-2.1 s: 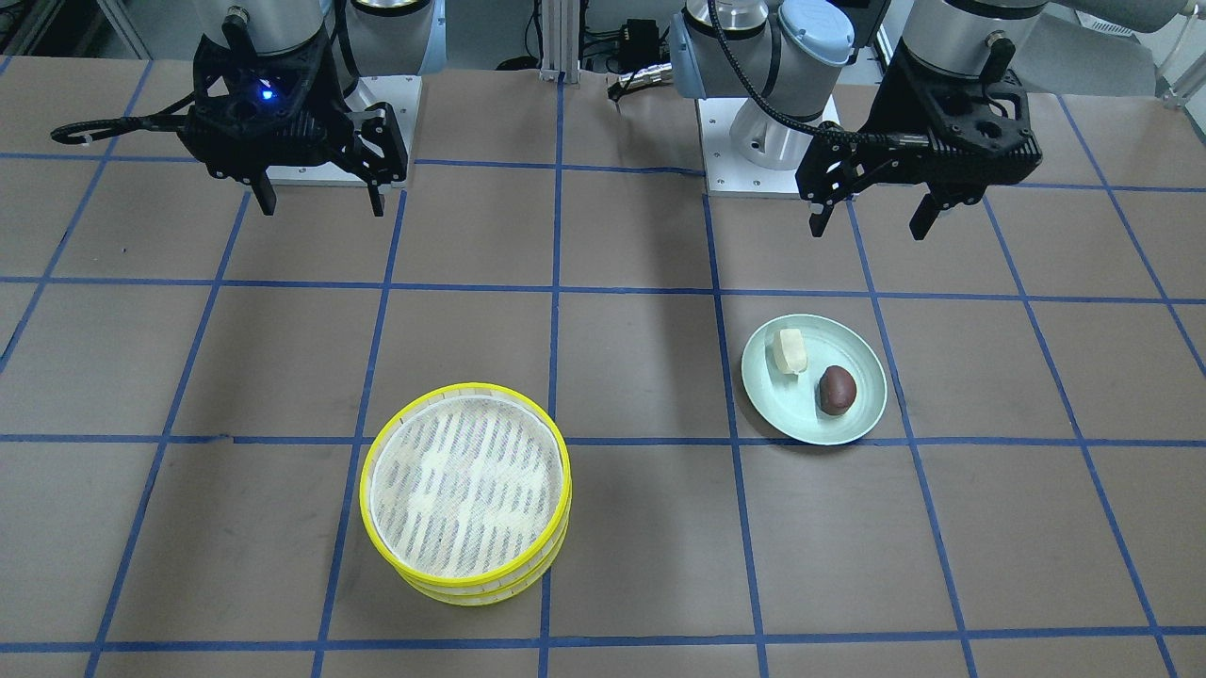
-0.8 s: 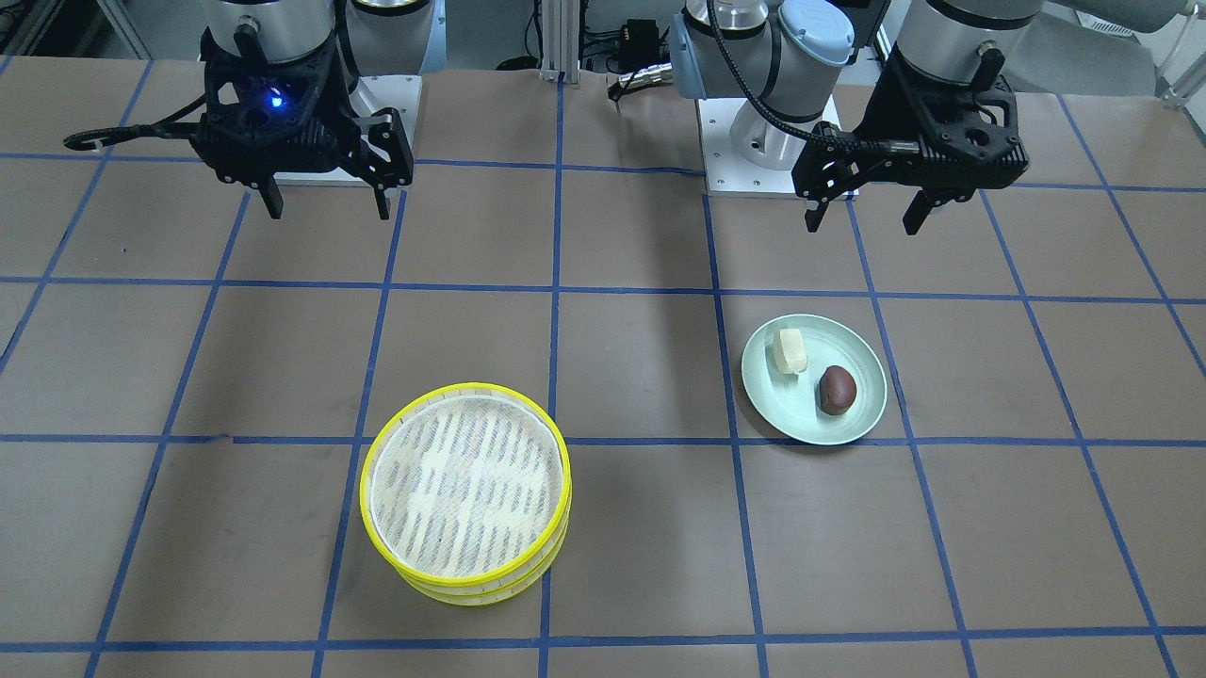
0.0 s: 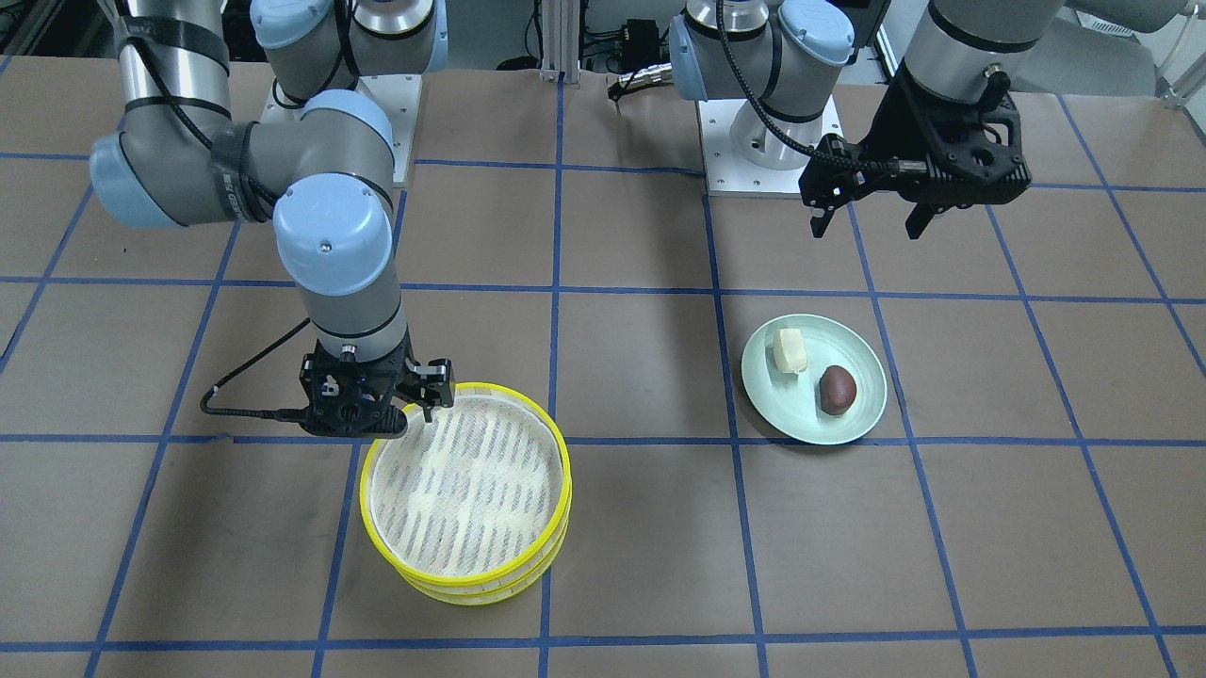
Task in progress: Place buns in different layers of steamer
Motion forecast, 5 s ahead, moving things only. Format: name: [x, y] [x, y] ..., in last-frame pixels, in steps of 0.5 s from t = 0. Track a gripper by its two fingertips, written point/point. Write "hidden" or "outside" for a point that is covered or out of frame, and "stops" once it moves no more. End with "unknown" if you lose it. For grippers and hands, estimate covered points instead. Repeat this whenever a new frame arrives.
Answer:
yellow-rimmed steamer layer: [465, 486] [462, 438] [459, 389] [435, 348] [386, 314] [337, 281] [323, 266] [327, 260] stops
white bun: [790, 350] [790, 350] [790, 350] [790, 350] [790, 350] [790, 350] [776, 361] [754, 378] [733, 395] [648, 411] [552, 428]
robot's left gripper: [906, 226]/[818, 226] [896, 271]/[820, 275] [869, 318]/[802, 322] [840, 340]/[778, 341] [832, 344]/[773, 345] [824, 343]/[770, 345] [806, 351]/[794, 351] [826, 371]/[818, 371] [762, 391]/[757, 391] [629, 409]/[624, 410] [545, 430]/[540, 431]
robot's right gripper: [430, 406]/[353, 404] [420, 438]/[383, 437] [389, 409]/[380, 409] [316, 321]/[308, 320] [229, 265]/[221, 264] [220, 258]/[212, 257] [219, 256]/[211, 255] [228, 246]/[220, 245] stops

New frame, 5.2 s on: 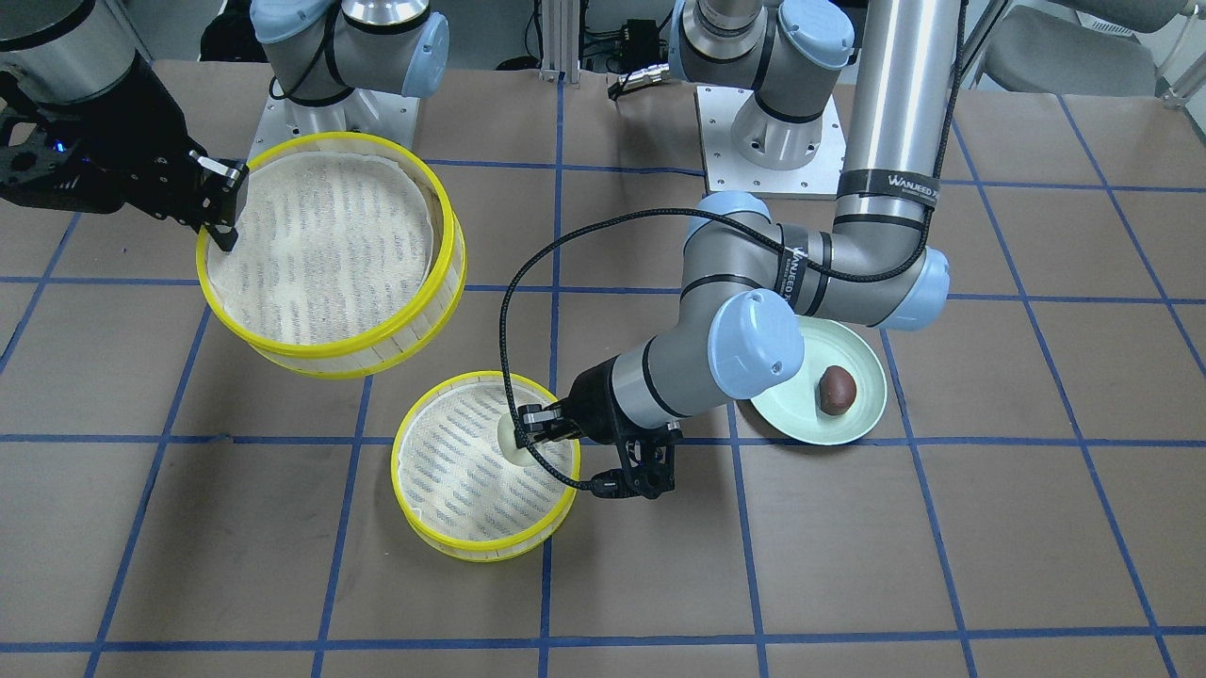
yellow-rimmed steamer layer: [332, 254] [332, 254] [332, 254] [332, 254] [336, 250] [383, 305] [441, 378] [484, 435] [484, 440] [481, 443] [475, 443]
white bun: [513, 435] [504, 448] [495, 460] [488, 471] [488, 471] hidden hidden hidden hidden hidden hidden
brown bun: [837, 390] [837, 390] [837, 390] [837, 390] [837, 390] [837, 390] [837, 390] [835, 389] [830, 387] [801, 385] [753, 382]
robot's left gripper: [528, 436]/[522, 436] [532, 438]/[493, 440] [553, 436]/[487, 441] [653, 450]/[583, 452] [825, 418]/[753, 412] [908, 378]/[844, 360] [885, 371]/[826, 356] [869, 390]/[812, 378] [856, 387]/[813, 379] [840, 386]/[829, 383] [821, 392]/[813, 391]
robot's right gripper: [234, 244]/[226, 244] [234, 244]/[226, 244] [233, 245]/[225, 244] [235, 242]/[227, 241] [240, 239]/[232, 238] [258, 271]/[251, 270] [353, 387]/[345, 387] [397, 429]/[390, 429] [399, 433]/[392, 433] [393, 436]/[386, 436] [381, 436]/[361, 436]

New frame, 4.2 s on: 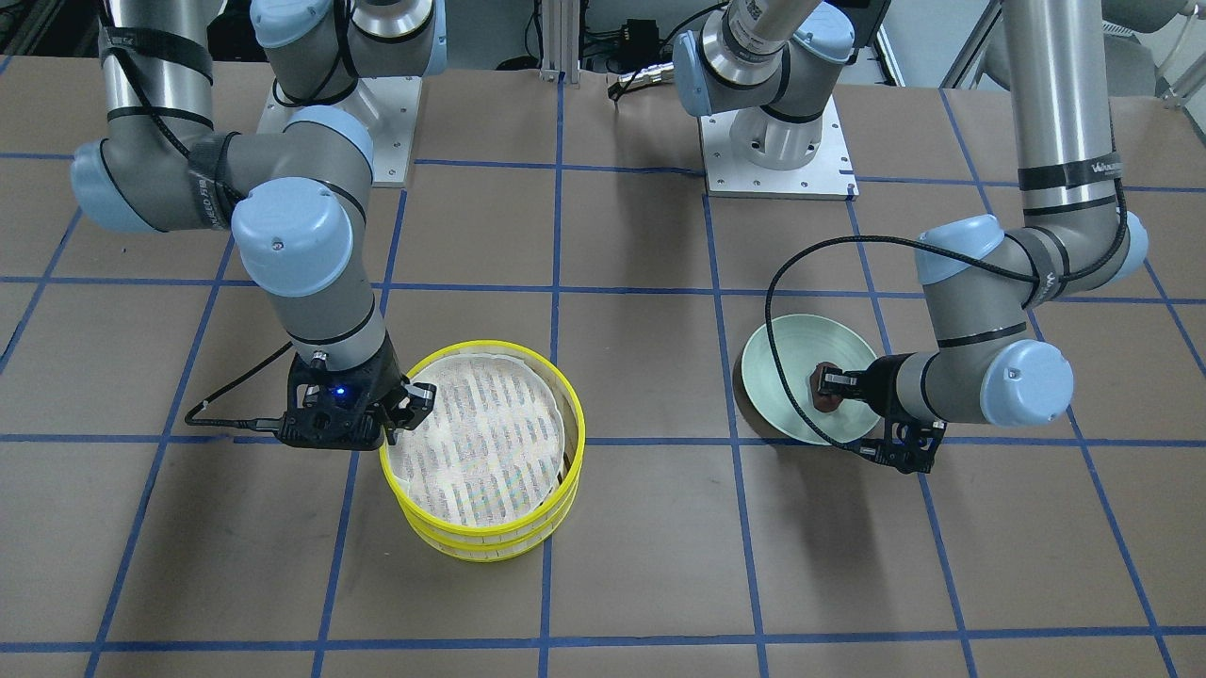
brown bun: [827, 386] [780, 384] [732, 381] [685, 379] [587, 377] [508, 386] [464, 407] [438, 433] [413, 459] stops
robot's left gripper: [841, 384]/[823, 380] [839, 389]/[830, 387] [794, 388]/[788, 388] [702, 372]/[695, 373] [593, 378]/[587, 379] [507, 380]/[500, 380] [475, 409]/[467, 410] [494, 413]/[446, 416] [535, 412]/[466, 418] [682, 409]/[607, 412] [855, 344]/[770, 341]
robot's right gripper: [397, 435]/[390, 434] [391, 437]/[383, 437] [379, 427]/[339, 427] [367, 313]/[268, 313] [355, 210]/[251, 210] [356, 221]/[251, 222] stops

